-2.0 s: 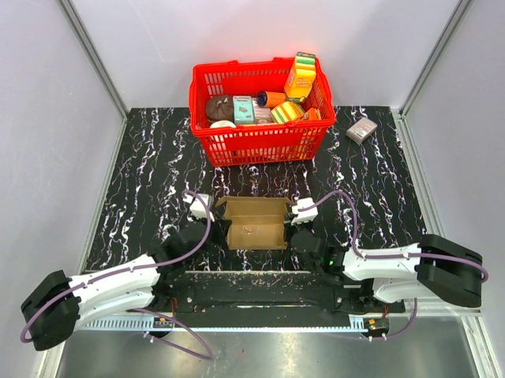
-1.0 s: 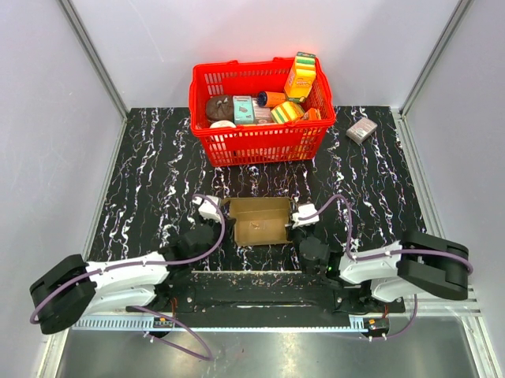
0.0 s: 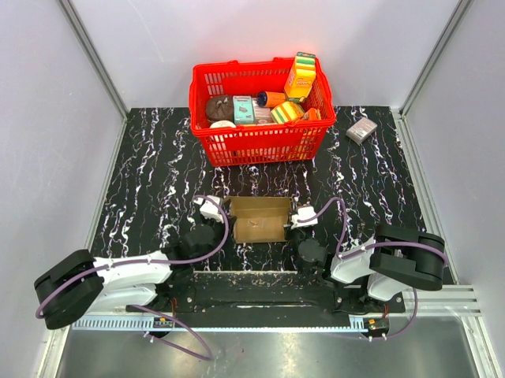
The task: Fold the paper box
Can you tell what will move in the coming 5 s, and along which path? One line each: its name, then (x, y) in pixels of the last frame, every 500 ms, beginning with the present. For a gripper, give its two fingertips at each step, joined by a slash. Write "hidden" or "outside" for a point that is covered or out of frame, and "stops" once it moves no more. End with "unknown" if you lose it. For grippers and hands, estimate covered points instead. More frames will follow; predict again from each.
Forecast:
brown cardboard box: (260, 219) (260, 223) (260, 228) (258, 230) (257, 232) stops
left gripper: (237, 218)/(233, 222) (239, 223)/(235, 227) (241, 228)/(237, 231) (242, 231)/(236, 236) (244, 238)/(238, 235) (248, 241)/(243, 236) (243, 222)/(237, 219) (249, 219)/(243, 219) (249, 221)/(244, 220) (249, 222)/(244, 221) (249, 225)/(244, 224)
right gripper: (283, 227)/(287, 227) (282, 231)/(286, 230) (281, 235)/(285, 234) (279, 240)/(284, 237) (279, 240)/(283, 238) (278, 240)/(283, 238) (278, 241)/(282, 239) (278, 243)/(283, 240) (278, 241)/(284, 240) (271, 255)/(282, 248) (271, 254)/(288, 243)

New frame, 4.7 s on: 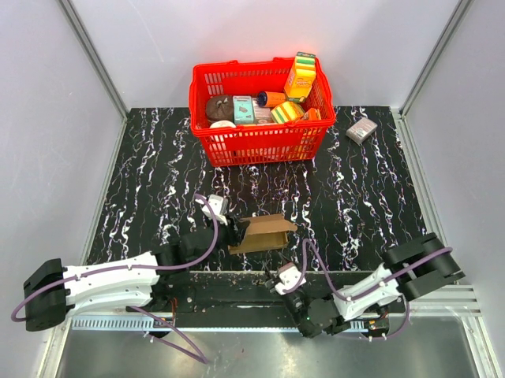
left gripper: (249, 222)/(244, 221) (249, 228)/(244, 227) (249, 233)/(244, 231) (249, 237)/(243, 235) (249, 238)/(243, 236) (249, 238)/(244, 236) (250, 239)/(245, 236) (250, 239)/(245, 236) (250, 239)/(245, 237) (248, 237)/(243, 235) (242, 236)/(237, 233)
right gripper: (264, 267)/(279, 254) (277, 243)/(295, 234) (277, 232)/(296, 226) (255, 239)/(277, 231) (276, 227)/(293, 223) (276, 207)/(294, 201) (279, 195)/(294, 194) (281, 210)/(290, 214) (278, 232)/(282, 240) stops

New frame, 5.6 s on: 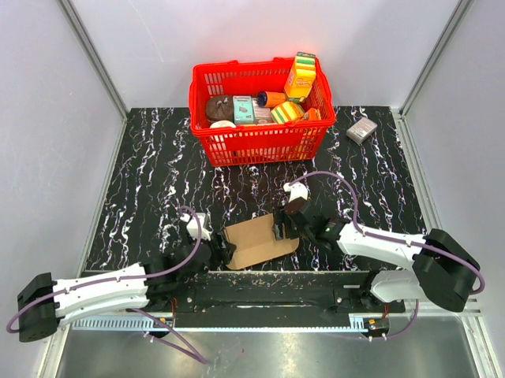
left gripper: (236, 247)/(231, 244) (241, 242)/(237, 239) (245, 231)/(241, 228) (246, 225)/(241, 221) (242, 231)/(237, 228) (242, 241)/(237, 237) (244, 247)/(239, 243) stops
right gripper: (274, 228)/(278, 239) (273, 229)/(278, 239) (276, 231)/(281, 241) (281, 226)/(285, 238) (289, 231)/(292, 243) (283, 246)/(285, 255) (279, 246)/(284, 257) stops

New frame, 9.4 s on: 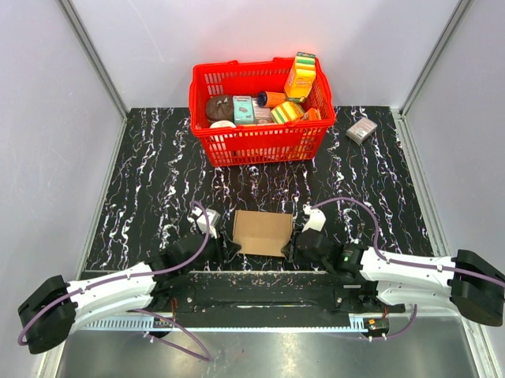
left gripper: (241, 247)/(237, 244) (241, 247)/(236, 243) (239, 240)/(235, 237) (244, 225)/(239, 221) (251, 224)/(255, 218) (257, 229)/(271, 219) stops

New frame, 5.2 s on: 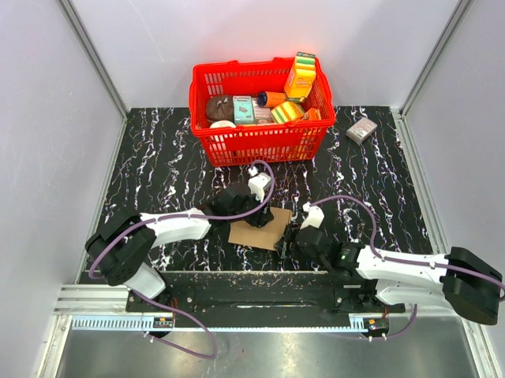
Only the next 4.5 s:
left gripper: (260, 228)/(274, 218) (256, 227)/(268, 217) (252, 227)/(260, 216) (250, 227)/(258, 215) stops
right gripper: (274, 246)/(282, 258) (274, 245)/(282, 257) (275, 243)/(282, 257) (274, 238)/(282, 251) (273, 233)/(282, 245) (273, 229)/(282, 241) (271, 231)/(282, 242) stops

